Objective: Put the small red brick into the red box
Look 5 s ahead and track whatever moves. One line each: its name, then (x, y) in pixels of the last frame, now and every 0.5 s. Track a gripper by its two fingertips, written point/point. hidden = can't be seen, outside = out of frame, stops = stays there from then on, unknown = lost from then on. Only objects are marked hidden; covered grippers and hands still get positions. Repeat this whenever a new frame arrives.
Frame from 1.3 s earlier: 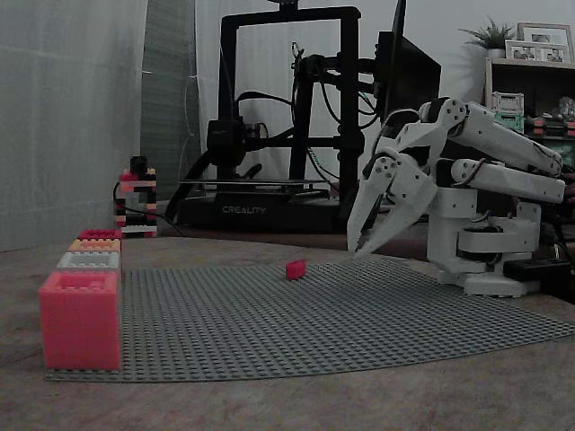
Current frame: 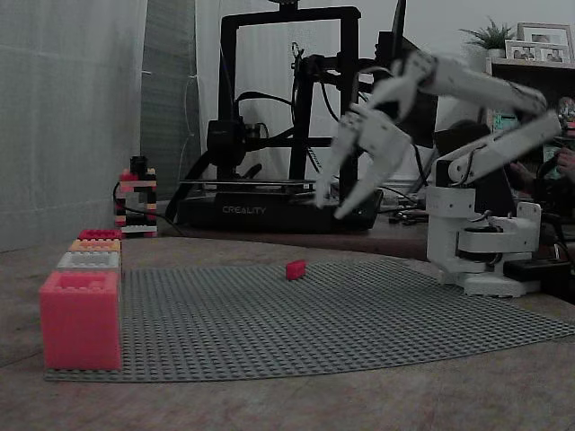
small red brick: (296, 269) (296, 269) (296, 269) (296, 269) (296, 269) (296, 269) (297, 269) (262, 240) (168, 191) (107, 197) (96, 215)
gripper: (331, 216)/(320, 209) (307, 232)/(281, 228) (308, 242)/(282, 240) (311, 249)/(285, 247) (312, 262)/(286, 261) (309, 271)/(284, 270) (306, 276)/(293, 275) (278, 257)/(272, 256) (157, 170)/(153, 166) (102, 210)/(99, 205) (97, 224)/(93, 219)

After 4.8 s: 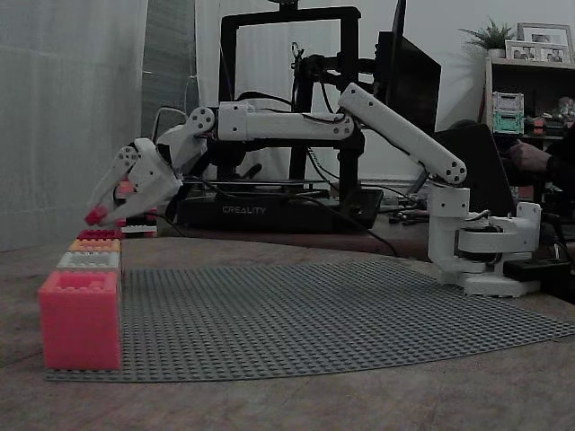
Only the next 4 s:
gripper: (96, 223)/(93, 218) (97, 227)/(90, 217) (106, 214)/(106, 214) (215, 190)/(215, 190) (327, 252)/(327, 252) (349, 258)/(349, 258) (357, 258)/(357, 258) stops

